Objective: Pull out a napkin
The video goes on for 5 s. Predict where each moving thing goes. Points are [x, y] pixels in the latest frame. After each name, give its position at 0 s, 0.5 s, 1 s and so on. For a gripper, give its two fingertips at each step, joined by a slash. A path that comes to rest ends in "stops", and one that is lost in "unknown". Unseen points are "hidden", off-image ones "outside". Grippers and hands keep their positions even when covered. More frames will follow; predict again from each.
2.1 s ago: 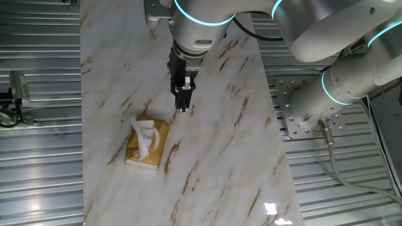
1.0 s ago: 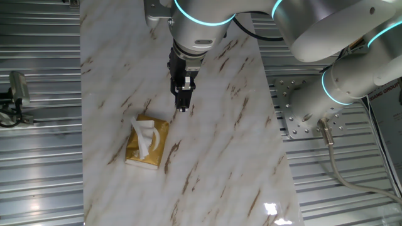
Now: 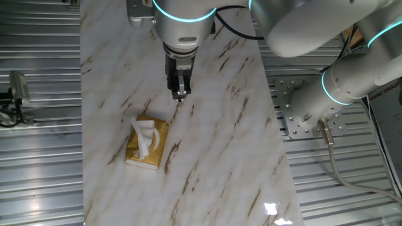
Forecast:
gripper: [176, 98]/[173, 80] [175, 90]/[175, 89] [176, 89]/[176, 89] [175, 89]/[175, 89] [174, 100]/[174, 100] [174, 106]/[174, 106] [172, 113]/[172, 113] [172, 113]/[172, 113] [172, 114]/[172, 114] [170, 115]/[170, 115] [166, 118]/[166, 118]

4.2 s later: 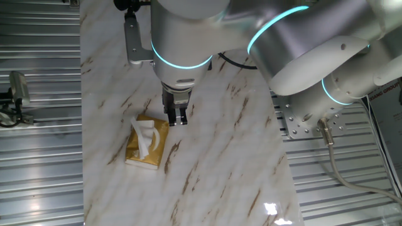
gripper: [171, 114]/[171, 114] [168, 116]/[168, 116] [164, 119]/[164, 119] [156, 124]/[156, 124] [153, 126]/[153, 126] [154, 128]/[154, 128] [152, 130]/[152, 130] [155, 134]/[155, 134] [158, 129]/[158, 129] [159, 129]/[159, 129] [152, 134]/[152, 134]

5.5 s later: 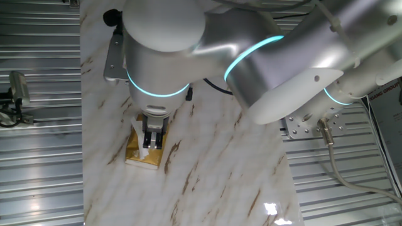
gripper: [153, 135]/[153, 135] [148, 139]/[148, 139] [148, 140]/[148, 140] [147, 141]/[147, 141] [147, 141]/[147, 141] [147, 142]/[147, 140] [146, 151]/[148, 131] [145, 156]/[149, 123] [145, 156]/[148, 122] [147, 154]/[148, 125] [146, 154]/[148, 125]

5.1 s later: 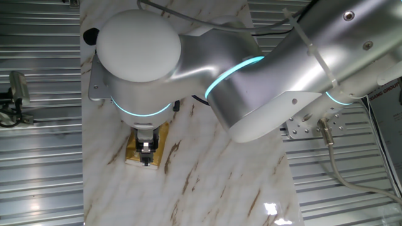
gripper: [146, 154]/[148, 125] [149, 152]/[150, 123] [145, 146]/[146, 125] [144, 140]/[145, 125] [144, 132]/[144, 131] [146, 134]/[146, 134] [146, 141]/[146, 132] [146, 148]/[147, 124] [147, 151]/[148, 122] [146, 154]/[148, 125] [146, 156]/[149, 127]

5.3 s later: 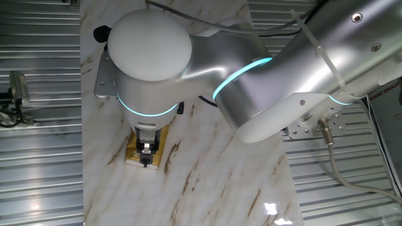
gripper: [146, 156]/[149, 127] [146, 155]/[150, 126] [148, 150]/[151, 129] [150, 149]/[153, 128] [152, 147]/[155, 127] [154, 146]/[157, 126] [154, 141]/[156, 133] [155, 140]/[156, 133] [155, 140]/[156, 133] [156, 137]/[156, 136] [157, 138]/[157, 138]

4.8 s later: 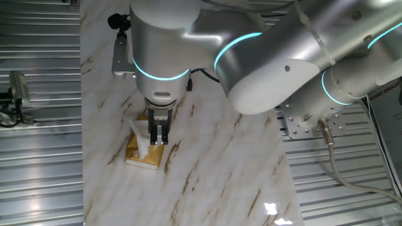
gripper: [157, 138]/[157, 138] [158, 137]/[158, 137] [158, 137]/[158, 136] [156, 138]/[153, 123] [152, 132]/[150, 120] [152, 130]/[150, 119] stops

